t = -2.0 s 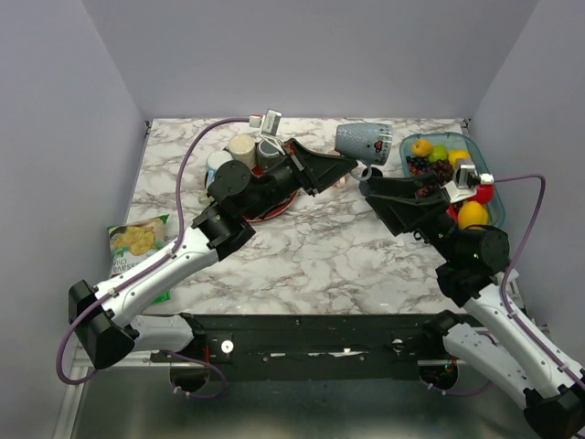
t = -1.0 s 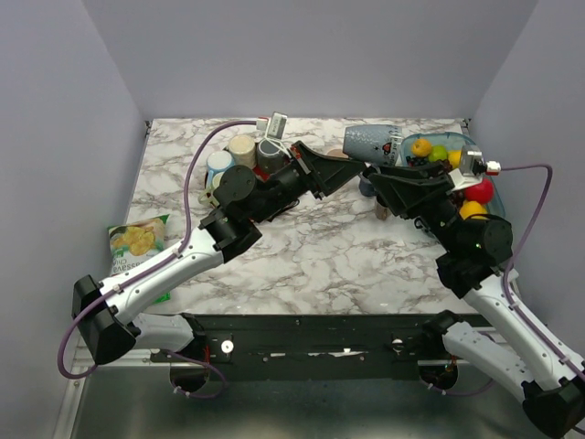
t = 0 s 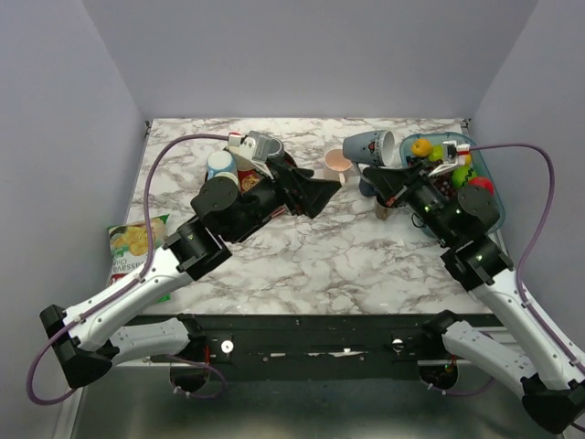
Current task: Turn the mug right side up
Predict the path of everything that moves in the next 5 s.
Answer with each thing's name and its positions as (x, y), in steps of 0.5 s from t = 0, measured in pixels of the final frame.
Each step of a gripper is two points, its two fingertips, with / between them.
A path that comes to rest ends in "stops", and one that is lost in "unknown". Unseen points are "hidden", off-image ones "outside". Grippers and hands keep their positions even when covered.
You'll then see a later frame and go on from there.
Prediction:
grey-blue patterned mug: (368, 149) (362, 178) (358, 196) hidden hidden (358, 196) stops
robot's left gripper: (315, 171)/(339, 182) (280, 188)/(311, 196) (270, 189)/(302, 195) (252, 183)/(283, 186) (223, 191)/(254, 194) (204, 188)/(234, 197) (212, 183)/(238, 196) (208, 187)/(232, 198) (214, 189)/(234, 199) (218, 197)/(229, 201) (218, 203)/(222, 204)
robot's right gripper: (368, 169)/(368, 169) (355, 202)/(355, 202) (360, 214)/(360, 214) (360, 210)/(361, 210) (347, 209)/(370, 210) (338, 193)/(366, 194) (341, 204)/(367, 205) (338, 207)/(364, 208) (337, 207)/(362, 208) stops

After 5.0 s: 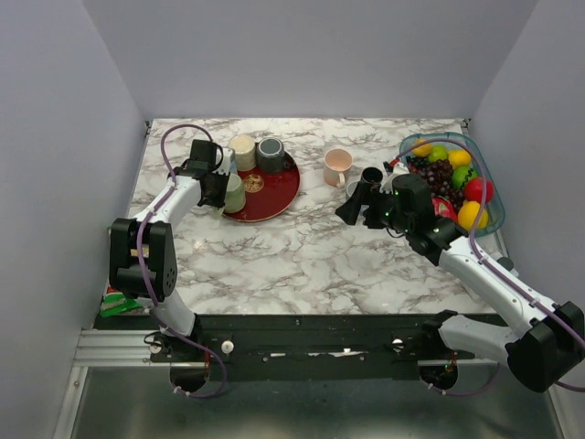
green mug: (231, 194) (231, 194) (235, 192) (271, 173) (302, 158) (304, 147) (315, 148) (324, 154) (334, 171) (322, 186) (321, 195)
robot's left gripper: (218, 203)/(222, 204) (217, 201)/(225, 203) (223, 199)/(223, 199) (252, 180)/(252, 180) (297, 180)/(297, 180) (300, 172)/(300, 172) (312, 173)/(312, 173) (308, 175)/(316, 170) (271, 199)/(295, 203) (253, 209)/(281, 212) (248, 211)/(277, 214)
robot's right gripper: (338, 211)/(362, 213) (337, 213)/(361, 214) (337, 215)/(361, 216) (334, 214)/(355, 214) (317, 215)/(326, 208) (307, 195)/(313, 187) (312, 178)/(315, 175) (321, 175)/(322, 175) (343, 200)/(346, 200) (323, 207)/(327, 207) (322, 213)/(325, 213)

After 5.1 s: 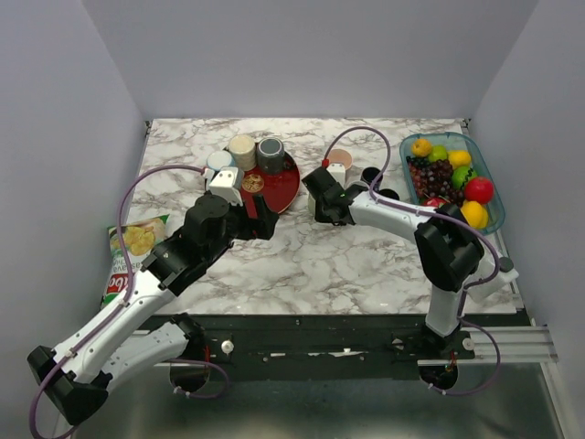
light blue and white mug: (222, 168) (222, 168) (222, 168) (222, 168) (222, 168) (222, 168) (222, 168) (223, 169) (224, 170) (231, 173) (260, 172)
robot's left gripper: (248, 211)/(278, 215) (240, 202)/(271, 204) (216, 185)/(247, 182) (210, 152)/(239, 158) (197, 168)/(224, 177) (205, 183)/(224, 187) (211, 179)/(220, 181) (214, 176)/(217, 177) (214, 176)/(214, 176) (218, 180)/(218, 180) (251, 187)/(251, 187)
robot's right gripper: (323, 216)/(326, 216) (315, 210)/(329, 211) (310, 200)/(340, 202) (322, 199)/(351, 201) (326, 207)/(354, 208) (319, 210)/(346, 210) (316, 212)/(342, 212) (315, 212)/(342, 212) (315, 213)/(341, 213) (311, 213)/(336, 212) (294, 207)/(312, 208)

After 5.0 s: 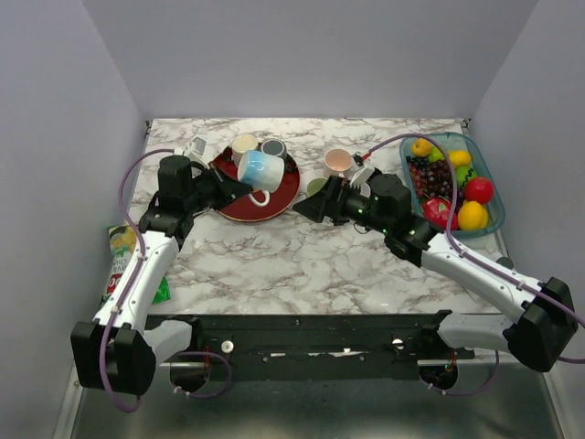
light blue and white mug: (261, 172) (276, 163) (284, 159) (285, 160) (286, 161) (336, 174) (392, 233) hidden hidden hidden hidden
robot's left gripper: (251, 187)/(251, 187) (270, 180)/(270, 180) (278, 179)/(278, 179) (279, 181)/(279, 181) (279, 182)/(279, 182) (272, 193)/(285, 192) (268, 197)/(286, 198) (268, 200)/(287, 200) (269, 198)/(288, 198) (268, 198)/(287, 198) (256, 182)/(280, 177)
robot's right gripper: (294, 207)/(312, 208) (279, 199)/(289, 199) (274, 192)/(278, 192) (276, 190)/(280, 190) (279, 189)/(280, 190) (328, 202)/(331, 202) (391, 261)/(395, 262) (399, 271)/(404, 273) (394, 264)/(399, 265) (381, 255)/(405, 263) (382, 221)/(411, 232)

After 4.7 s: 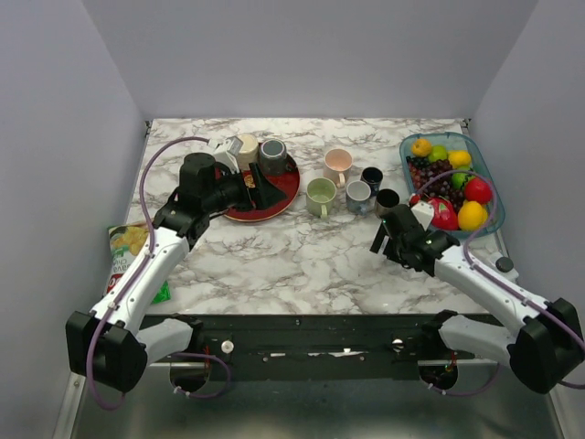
robot's left gripper: (265, 195)/(286, 194) (249, 179)/(274, 171) (270, 153)/(295, 139) (278, 163)/(298, 149) (275, 162)/(294, 148) (264, 176)/(285, 165) (238, 174)/(261, 163) (238, 175)/(259, 166) (247, 176)/(268, 168) stops
robot's right gripper: (379, 246)/(406, 256) (384, 217)/(413, 228) (385, 217)/(414, 227) (391, 223)/(419, 233) (393, 223)/(420, 233) (368, 216)/(397, 220) (311, 162)/(337, 153) (286, 159)/(304, 148) (280, 153)/(290, 150) (295, 146)/(295, 146) (292, 154)/(292, 154)

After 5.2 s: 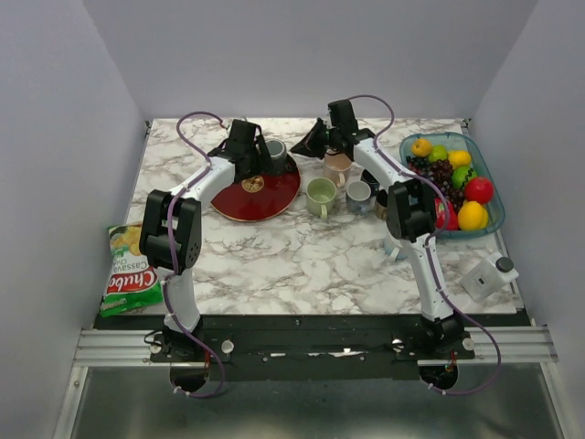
robot's left gripper: (248, 175)/(270, 167) (256, 152)/(279, 145) (267, 158)/(290, 152) (263, 163)/(285, 157) (258, 171)/(281, 165) (265, 173)/(286, 166) (274, 169)/(285, 164) (272, 174)/(281, 170) (276, 172)/(276, 172) (276, 177)/(276, 177) (280, 164)/(280, 164)
robot's right gripper: (290, 153)/(290, 153) (292, 157)/(292, 157) (289, 161)/(289, 161) (287, 176)/(287, 176) (286, 174)/(290, 176) (302, 149)/(320, 155) (326, 170)/(344, 175) (332, 178)/(351, 182) (333, 180)/(352, 185) (327, 183)/(352, 189) (316, 191)/(332, 200)

